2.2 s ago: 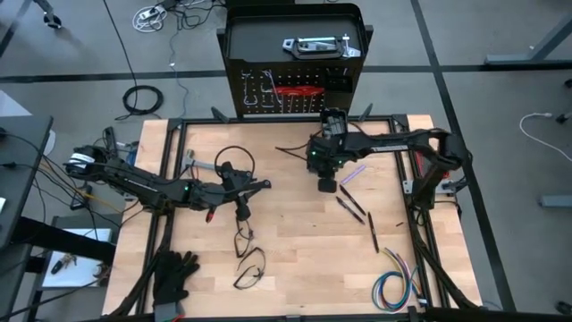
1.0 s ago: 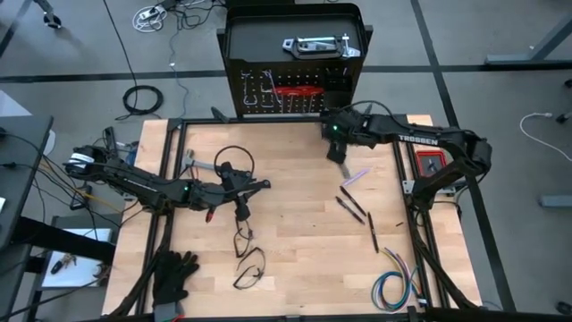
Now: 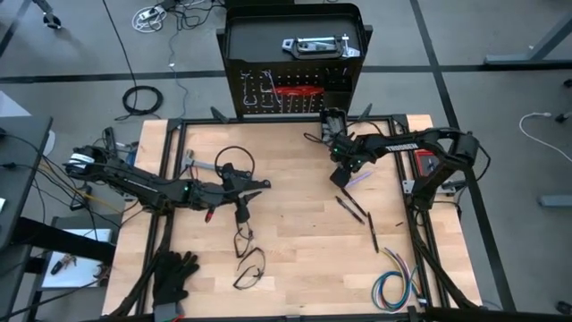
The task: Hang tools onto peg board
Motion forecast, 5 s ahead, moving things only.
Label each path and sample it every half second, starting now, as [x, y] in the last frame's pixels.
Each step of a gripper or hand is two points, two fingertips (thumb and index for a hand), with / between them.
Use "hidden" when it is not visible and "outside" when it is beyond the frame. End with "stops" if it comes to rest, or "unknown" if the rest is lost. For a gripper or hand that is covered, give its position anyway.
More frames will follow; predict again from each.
small gray strip: hidden hidden hidden [339, 175] hidden hidden [337, 178] hidden hidden [335, 183] [333, 187]
black pen: [353, 200] [355, 203] [355, 205] [355, 205] [355, 205] [355, 205] [355, 205] [355, 205] [356, 206] [357, 208] [359, 212]
robot's right gripper: [342, 177]/[348, 170] [341, 174]/[342, 174] [337, 174]/[337, 172] [340, 179]/[344, 169] [342, 183]/[345, 174] [341, 180]/[343, 176] [336, 172]/[336, 172] [335, 187]/[338, 178] [336, 187]/[338, 178] [335, 185]/[335, 185] [334, 187]/[335, 183]

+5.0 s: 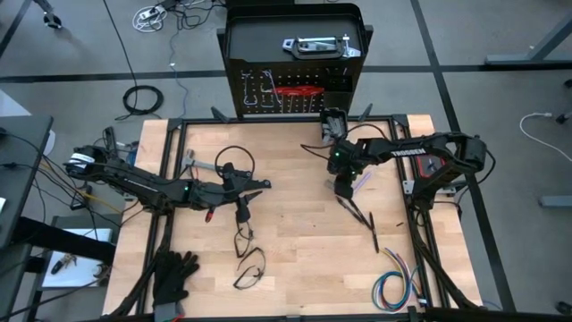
small gray strip: [333, 187] hidden hidden hidden hidden hidden [325, 191] [325, 191] [323, 197] [322, 202] [321, 202]
robot's left gripper: [258, 182]/[262, 191] [258, 182]/[262, 191] [259, 183]/[262, 192] [259, 183]/[262, 192] [259, 184]/[262, 192] [259, 183]/[262, 192] [259, 183]/[262, 192] [259, 183]/[262, 192] [259, 185]/[262, 193] [269, 194]/[271, 202] [296, 202]/[298, 210]
robot's right gripper: [334, 187]/[335, 183] [335, 194]/[340, 183] [336, 194]/[337, 189] [331, 191]/[331, 190] [328, 192]/[329, 188] [328, 196]/[329, 188] [325, 193]/[327, 185] [329, 191]/[330, 183] [327, 200]/[328, 191] [324, 204]/[325, 195] [329, 208]/[330, 200]

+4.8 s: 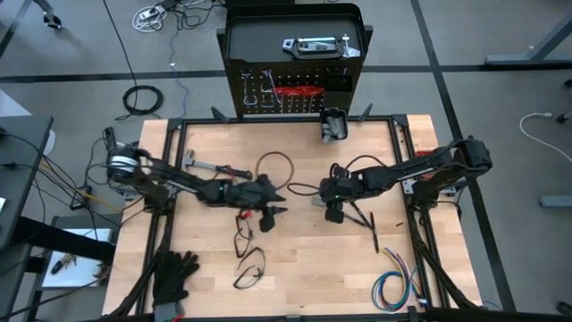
small gray strip: [321, 202] [321, 203] [321, 203] [320, 204] [320, 199] hidden hidden hidden hidden [333, 126] [333, 126]
robot's left gripper: [285, 200]/[287, 208] [310, 198]/[311, 206] [315, 199]/[316, 208] [316, 199]/[317, 208] [313, 195]/[313, 204] [303, 188]/[304, 197] [291, 189]/[292, 198] [284, 192]/[285, 201] [279, 197]/[281, 205] [258, 187]/[261, 196] [220, 193]/[224, 202]
robot's right gripper: [324, 203]/[325, 194] [332, 207]/[334, 198] [330, 211]/[332, 201] [330, 210]/[330, 205] [330, 204]/[331, 199] [330, 191]/[331, 186] [332, 136]/[335, 132] [329, 127]/[337, 117] [327, 148]/[332, 136] [309, 183]/[312, 172] [295, 190]/[298, 179]

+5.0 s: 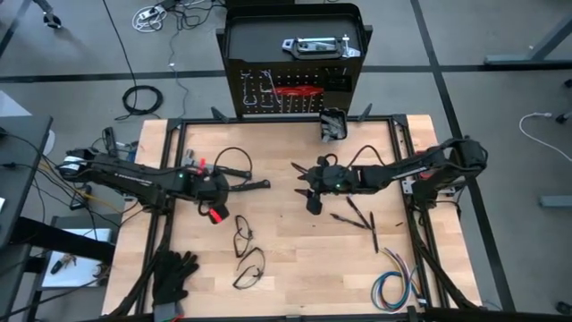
claw hammer with black grip: [232, 190] [232, 190] [247, 187] [262, 185] [271, 193] [272, 196] [272, 197] [272, 196] [273, 195] [276, 193] [281, 188]
robot's left gripper: [220, 193]/[224, 202] [207, 187]/[213, 195] [210, 192]/[214, 198] [237, 186]/[237, 187] [257, 186]/[257, 186] [266, 179]/[266, 179] [249, 181]/[249, 181] [243, 178]/[243, 178] [240, 181]/[240, 181] stops
robot's right gripper: [295, 190]/[298, 179] [290, 196]/[292, 184] [290, 197]/[291, 184] [292, 199]/[293, 187] [292, 203]/[293, 190] [291, 200]/[293, 188] [273, 210]/[272, 198] [264, 204]/[262, 193] [267, 200]/[267, 191] [270, 196]/[270, 191] [273, 191]/[273, 186]

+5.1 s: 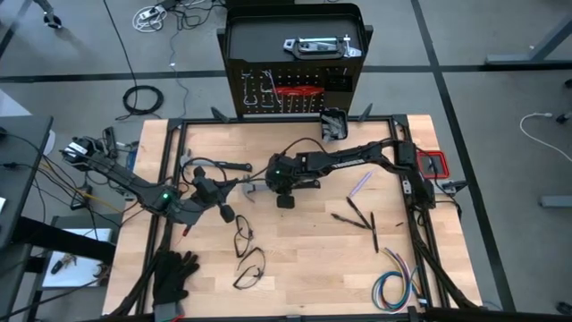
claw hammer with black grip: [282, 187] [297, 183] [317, 175] [320, 171] [326, 169] [329, 165] [330, 160] [329, 174] stops
human hand: outside outside outside outside outside outside [225, 319]/[233, 315] [218, 307]/[229, 303] [217, 314]/[228, 310] [217, 306]/[228, 304] [217, 299]/[229, 299]
robot's left gripper: [238, 181]/[238, 181] [237, 181]/[237, 181] [245, 165]/[245, 165] [266, 138]/[271, 143] [278, 113]/[284, 119] [277, 108]/[283, 114] [279, 106]/[282, 112] [278, 100]/[280, 106] [279, 104]/[280, 110] [281, 103]/[281, 108] [282, 98]/[282, 103]
robot's right gripper: [273, 189]/[273, 185] [288, 186]/[289, 181] [309, 176]/[311, 172] [315, 168]/[317, 163] [319, 170]/[321, 166] [322, 167]/[324, 163] [322, 161]/[324, 157] [320, 175]/[321, 171] stops

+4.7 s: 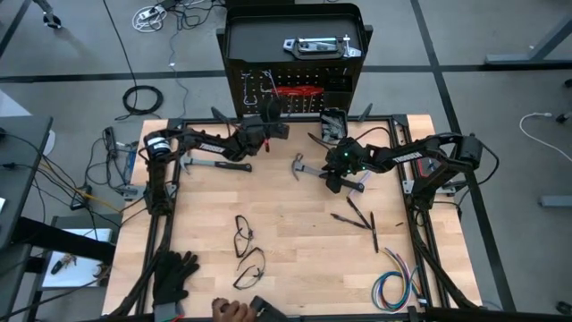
human hand: [216, 302]/[228, 301] [218, 296]/[230, 297] [220, 300]/[232, 299] [223, 303]/[234, 301] [230, 308]/[240, 303] [238, 312]/[248, 305] [243, 315]/[252, 306] outside outside outside outside
robot's left gripper: [282, 99]/[281, 104] [284, 100]/[283, 103] [282, 99]/[282, 99] [284, 99]/[284, 99] [286, 101]/[286, 101] [287, 99]/[287, 99] [281, 92]/[282, 93] [277, 85]/[286, 89] [268, 84]/[277, 87] [268, 80]/[273, 81] [273, 81]/[273, 81]

